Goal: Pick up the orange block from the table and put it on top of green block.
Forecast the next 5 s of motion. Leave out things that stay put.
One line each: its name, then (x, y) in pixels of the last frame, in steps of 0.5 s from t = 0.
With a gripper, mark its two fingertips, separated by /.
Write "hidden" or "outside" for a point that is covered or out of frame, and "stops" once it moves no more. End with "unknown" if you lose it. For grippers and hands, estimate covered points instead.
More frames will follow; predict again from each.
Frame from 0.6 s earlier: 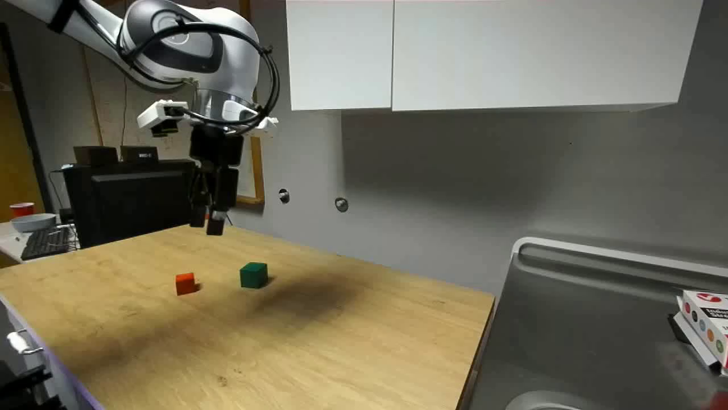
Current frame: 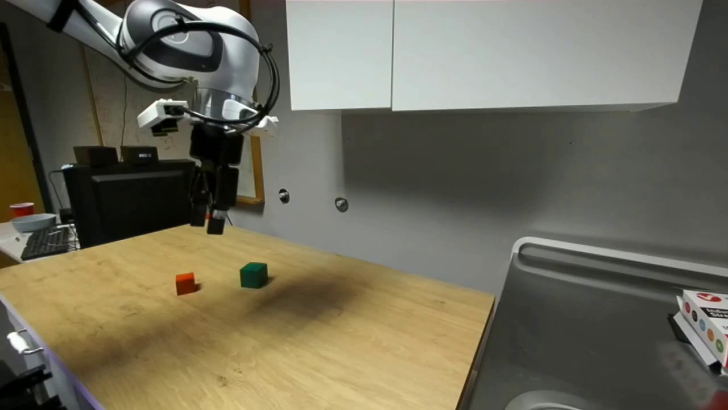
orange block: (185, 284) (185, 284) (185, 284) (185, 284) (185, 284) (186, 283) (194, 282) (201, 279) stops
gripper: (213, 236)/(197, 228) (222, 242)/(205, 233) (231, 252)/(210, 244) (212, 262)/(189, 257) (193, 278)/(167, 273) (191, 301)/(163, 295) (191, 296)/(178, 294) (188, 293)/(188, 293) (202, 286)/(185, 285) (210, 273)/(179, 272) (213, 276)/(181, 275)

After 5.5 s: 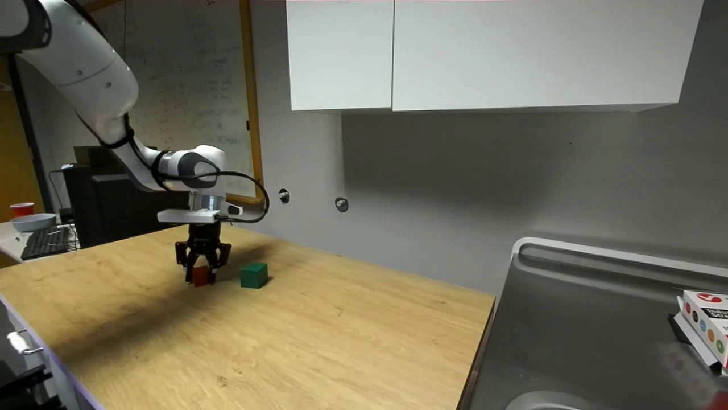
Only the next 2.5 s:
orange block: (202, 277) (207, 272) (229, 256) (236, 257) (243, 257) (250, 257)
gripper: (211, 283)/(190, 282) (216, 279)/(196, 278) (236, 264)/(217, 263) (252, 253)/(234, 251) (258, 262)/(241, 259) (258, 266)/(241, 263)

